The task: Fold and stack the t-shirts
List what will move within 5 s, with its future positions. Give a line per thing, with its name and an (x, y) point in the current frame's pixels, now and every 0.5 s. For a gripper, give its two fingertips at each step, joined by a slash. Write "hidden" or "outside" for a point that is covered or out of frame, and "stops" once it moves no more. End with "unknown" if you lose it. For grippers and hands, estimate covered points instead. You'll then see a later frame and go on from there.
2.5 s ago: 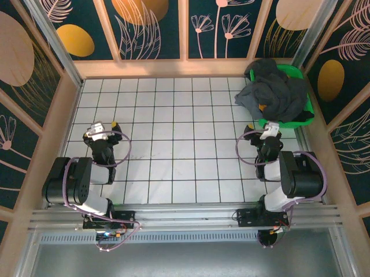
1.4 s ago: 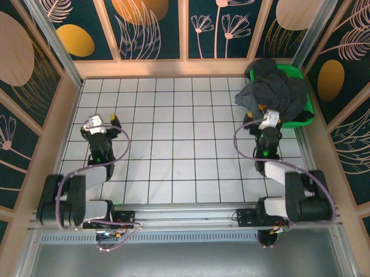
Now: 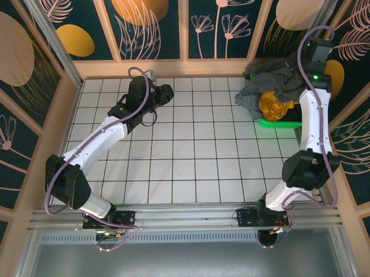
dark grey t-shirt: (280, 78) (267, 62) (175, 140) (172, 142) (169, 144) (166, 147) (160, 143) (156, 142) (144, 142) (138, 143) (147, 143)
robot's left gripper: (165, 93)/(171, 90) (158, 93)/(164, 90) (118, 96)/(131, 88) (160, 134)/(173, 132) (173, 150)/(186, 153) (177, 152)/(178, 152) (141, 126)/(141, 126) (121, 127)/(121, 127) (89, 116)/(89, 116) (88, 114)/(88, 113) (99, 96)/(99, 96)
robot's right gripper: (295, 59)/(296, 59) (269, 5)/(269, 5) (155, 100)/(165, 100) (207, 112)/(216, 116) (206, 129)/(215, 133) (205, 129)/(213, 134) (211, 125)/(219, 129) (203, 129)/(210, 133) (196, 122)/(204, 130) (193, 129)/(193, 129) (211, 85)/(212, 85)

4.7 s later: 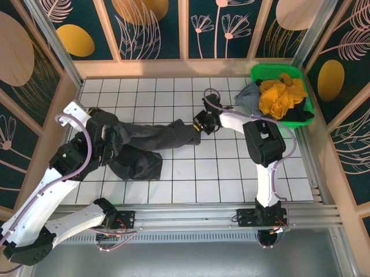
dark grey t-shirt: (139, 144) (153, 142) (168, 141) (171, 140) (171, 140) (171, 140) (169, 138) (167, 126) (182, 81) (186, 76) (184, 92)
robot's left gripper: (92, 112)/(92, 111) (102, 83)/(102, 83) (98, 126)/(98, 125) (105, 135)/(106, 135) (104, 136)/(104, 136) (102, 137)/(102, 137) (103, 136)/(103, 136) (108, 112)/(108, 112) (95, 39)/(95, 39) (71, 38)/(72, 38) (76, 31)/(76, 31)
robot's right gripper: (196, 126)/(196, 126) (226, 71)/(227, 71) (243, 144)/(246, 147) (238, 154)/(241, 161) (225, 165)/(227, 168) (226, 155)/(229, 160) (228, 159)/(228, 160) (232, 107)/(232, 107) (274, 36)/(274, 37) (311, 23)/(311, 23) (293, 26)/(293, 26)

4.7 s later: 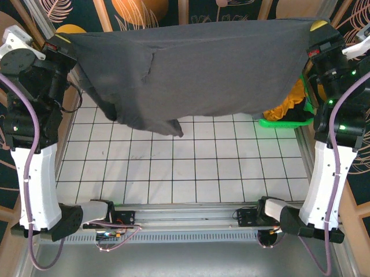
dark grey t-shirt: (188, 74) (182, 104) (171, 113) (159, 123) (154, 128) (161, 127) (172, 126) (174, 126) (175, 126) (171, 124) (167, 126)
robot's left gripper: (59, 39)/(59, 39) (95, 43)/(95, 43) (72, 23)/(72, 23) (95, 135)/(101, 124) (105, 151)/(111, 142) (114, 143)/(119, 134) (126, 140)/(133, 131) (130, 185)/(139, 178) (135, 197)/(142, 193) (123, 178)/(123, 178) (108, 182)/(108, 182)
robot's right gripper: (317, 23)/(317, 23) (265, 34)/(265, 35) (277, 27)/(277, 27) (253, 128)/(259, 140) (232, 135)/(238, 141) (205, 128)/(210, 131) (232, 120)/(237, 125) (215, 112)/(224, 117) (216, 125)/(224, 131) (238, 136)/(246, 143) (241, 151)/(247, 156)

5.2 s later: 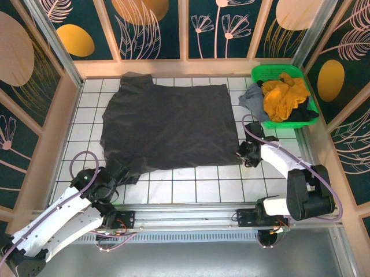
dark grey t-shirt: (166, 127) (166, 127) (166, 128) (167, 127) (168, 124) (168, 117) stops
robot's left gripper: (109, 183)/(110, 182) (113, 181)/(113, 180) (113, 180)/(113, 180) (115, 180)/(115, 180) (115, 157)/(115, 157) (112, 124)/(112, 124) (108, 117)/(108, 117) (110, 114)/(110, 114) (106, 113)/(116, 105) (117, 142)/(120, 138) (111, 144)/(114, 140)
robot's right gripper: (239, 156)/(245, 160) (238, 158)/(243, 163) (240, 163)/(242, 165) (246, 158)/(246, 159) (239, 142)/(239, 142) (234, 121)/(234, 121) (234, 115)/(234, 115) (234, 114)/(234, 114) (231, 106)/(239, 114) (228, 126)/(230, 128) (229, 131)/(231, 133)

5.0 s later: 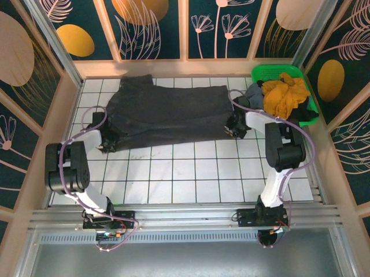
dark grey t-shirt: (166, 115) (168, 129) (168, 134) (168, 134) (169, 134) (169, 134) (169, 133) (168, 139) (167, 144) (165, 149) (165, 149)
robot's left gripper: (111, 146)/(114, 142) (105, 167)/(110, 159) (121, 159)/(126, 148) (127, 156)/(129, 147) (129, 148)/(129, 147) (146, 122)/(146, 121) (140, 125)/(152, 120) (117, 154)/(120, 150) (108, 165)/(110, 160) (98, 153)/(101, 146) (116, 106)/(120, 102)
robot's right gripper: (229, 132)/(232, 134) (237, 154)/(243, 158) (200, 133)/(208, 137) (195, 134)/(203, 138) (196, 133)/(203, 137) (201, 130)/(207, 134) (207, 131)/(214, 136) (228, 143)/(233, 148) (231, 155)/(236, 159) (233, 153)/(239, 158) (222, 117)/(228, 121)

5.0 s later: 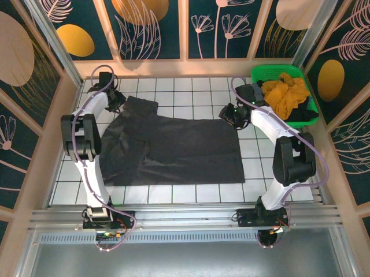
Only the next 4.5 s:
dark grey t-shirt: (165, 149) (165, 149) (165, 149) (165, 149) (165, 148) (166, 149) (166, 150) (167, 157) (167, 162) (167, 163)
robot's left gripper: (116, 106)/(120, 102) (116, 96)/(124, 91) (125, 99)/(134, 95) (133, 98)/(133, 98) (128, 90)/(128, 89) (131, 93)/(131, 93) (132, 103)/(132, 103) (111, 129)/(111, 129) (102, 162)/(102, 162) (98, 168)/(98, 167)
robot's right gripper: (222, 117)/(229, 121) (222, 122)/(228, 126) (222, 124)/(229, 128) (227, 121)/(233, 126) (230, 116)/(236, 121) (230, 121)/(235, 125) (233, 122)/(233, 122) (235, 124)/(236, 124) (240, 144)/(240, 144) (241, 142)/(246, 144)

